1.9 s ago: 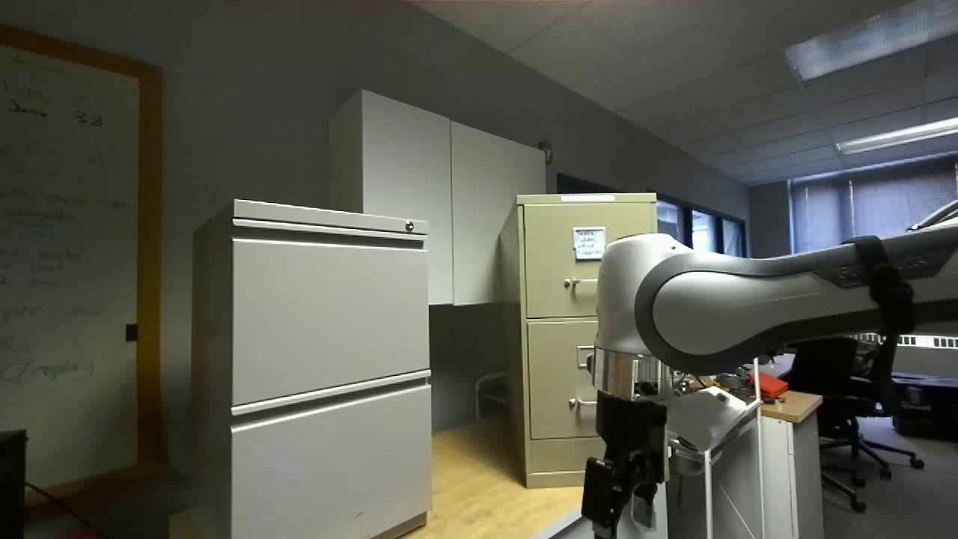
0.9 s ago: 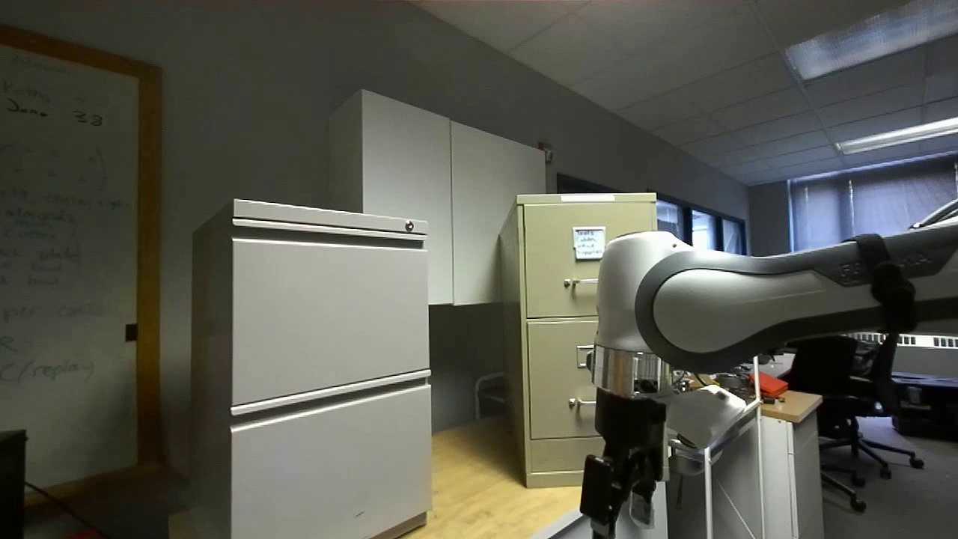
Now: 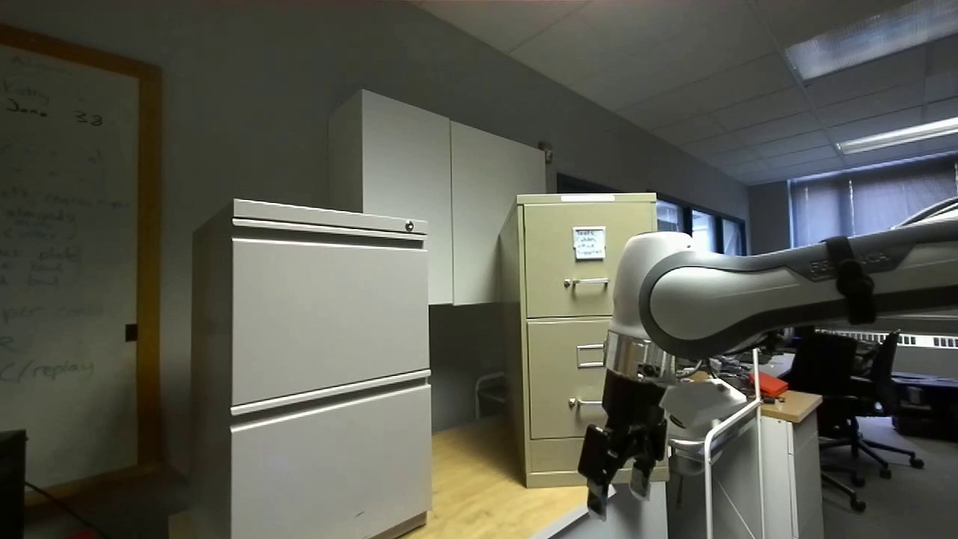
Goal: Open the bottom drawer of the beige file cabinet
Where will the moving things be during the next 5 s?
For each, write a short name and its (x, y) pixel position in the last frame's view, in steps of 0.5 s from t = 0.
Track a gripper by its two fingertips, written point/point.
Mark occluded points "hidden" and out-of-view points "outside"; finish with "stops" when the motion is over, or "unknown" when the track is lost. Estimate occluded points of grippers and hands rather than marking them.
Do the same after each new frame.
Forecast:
gripper: (637, 492)/(599, 509) (626, 425)/(583, 427) (629, 390)/(586, 378) (618, 394)/(581, 371) (616, 392)/(584, 367) (617, 398)/(588, 374) (622, 413)/(593, 391) (627, 423)/(599, 402) (625, 421)/(597, 402) (606, 422)/(581, 401) (603, 425)/(582, 402)

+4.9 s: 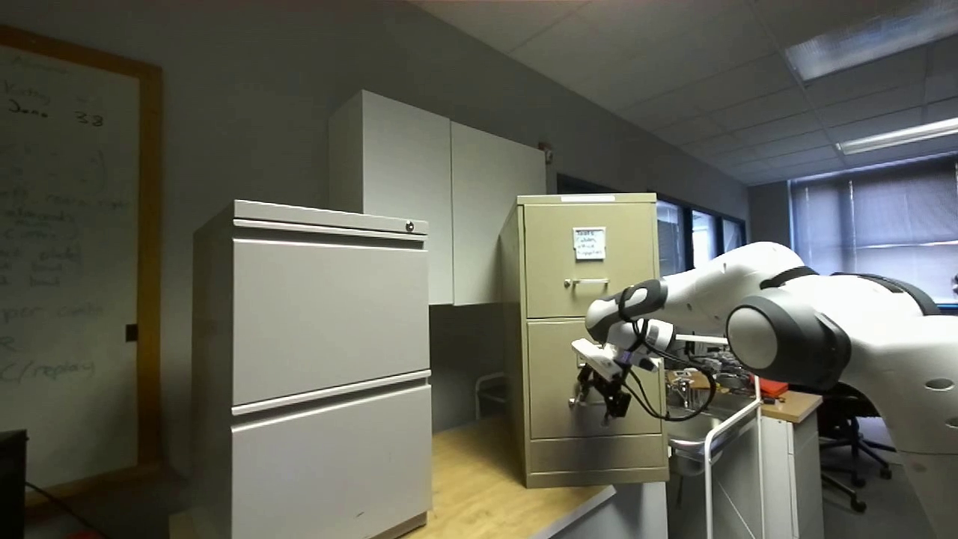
beige file cabinet drawer: (594, 379) (594, 379) (594, 379) (594, 379) (594, 379) (595, 381) (599, 387) (604, 395) (610, 404) (614, 410) (618, 418)
gripper: (604, 425)/(582, 402) (607, 431)/(591, 405) (612, 437)/(599, 412) (597, 418)/(591, 408) (589, 411)/(585, 406) (591, 413)/(587, 408) (596, 420)/(592, 413) (606, 432)/(602, 424) (620, 448)/(615, 439) (629, 461)/(624, 451) (635, 470)/(629, 456)

